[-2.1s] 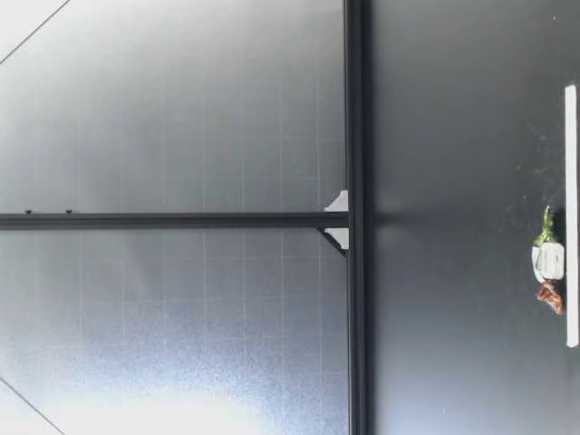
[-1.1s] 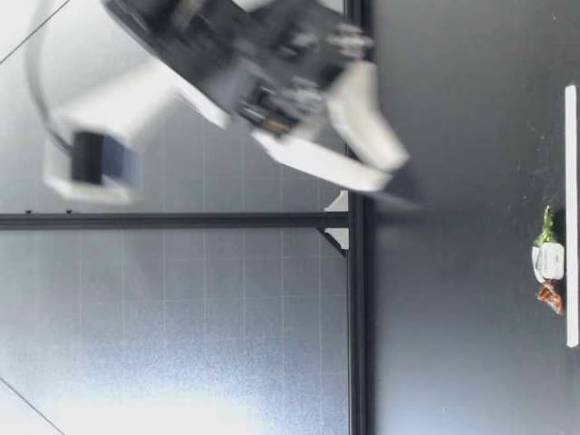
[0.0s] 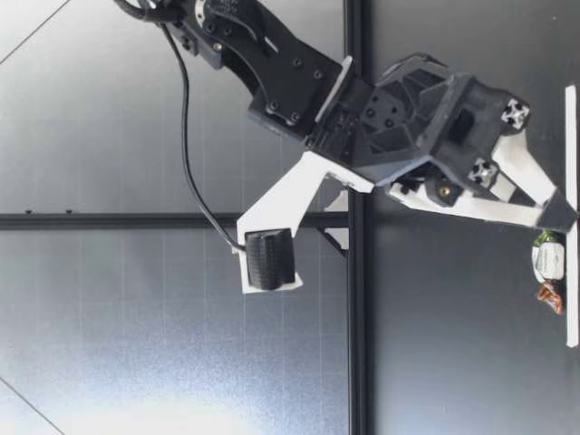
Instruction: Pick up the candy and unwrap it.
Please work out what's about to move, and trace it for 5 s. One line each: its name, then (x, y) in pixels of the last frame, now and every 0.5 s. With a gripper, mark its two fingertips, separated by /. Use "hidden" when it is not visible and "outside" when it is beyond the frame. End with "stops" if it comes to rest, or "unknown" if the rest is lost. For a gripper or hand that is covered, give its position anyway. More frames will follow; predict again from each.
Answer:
foil-wrapped candy: (548, 261) (451, 249) (353, 238) (239, 229) (197, 245) (188, 251) (195, 248) (200, 248) (209, 252) (203, 243) (198, 229)
robot's left gripper: outside outside outside (167, 388)/(181, 429) (170, 315)/(202, 344) (181, 295)/(217, 319) (179, 297)/(201, 312) (194, 298)/(206, 307) (218, 301)/(226, 306) (217, 307)/(217, 307) (204, 306)/(204, 306)
robot's right gripper: (549, 214)/(511, 209) (533, 202)/(532, 202) (348, 192)/(348, 191) (223, 177)/(223, 177) (189, 195)/(189, 195) (184, 201)/(184, 201) (189, 198)/(189, 198) (196, 194)/(196, 194) (192, 199)/(192, 199) (186, 180)/(186, 180) (170, 148)/(170, 148)

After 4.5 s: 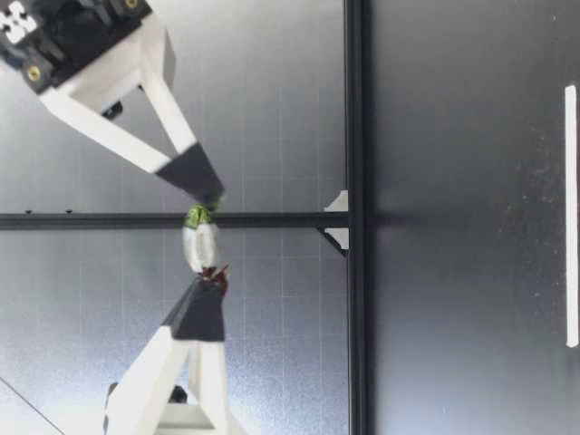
foil-wrapped candy: (203, 243) (198, 229) (203, 222) (221, 231) (230, 236) (236, 240) (426, 368) hidden hidden hidden hidden
robot's left gripper: (217, 307)/(217, 307) (204, 306)/(204, 306) (204, 309)/(204, 309) (209, 313)/(209, 313) (209, 313)/(209, 313) (205, 315)/(205, 315) (206, 312)/(224, 331) (187, 324)/(193, 338) (162, 328)/(159, 342) (163, 328)/(161, 343) (168, 330)/(166, 345)
robot's right gripper: (186, 180)/(186, 180) (170, 148)/(170, 148) (170, 135)/(170, 135) (144, 126)/(144, 126) (125, 106)/(126, 106) (131, 107)/(144, 119) (123, 117)/(142, 132) (58, 128)/(89, 143) (29, 128)/(65, 144) (25, 125)/(62, 141) outside/(19, 138)

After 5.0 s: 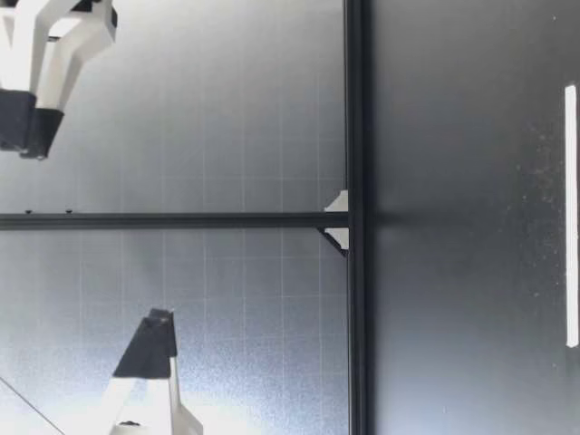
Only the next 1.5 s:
robot's right gripper: outside/(19, 138) outside/(17, 138) outside/(18, 138) outside/(33, 134)

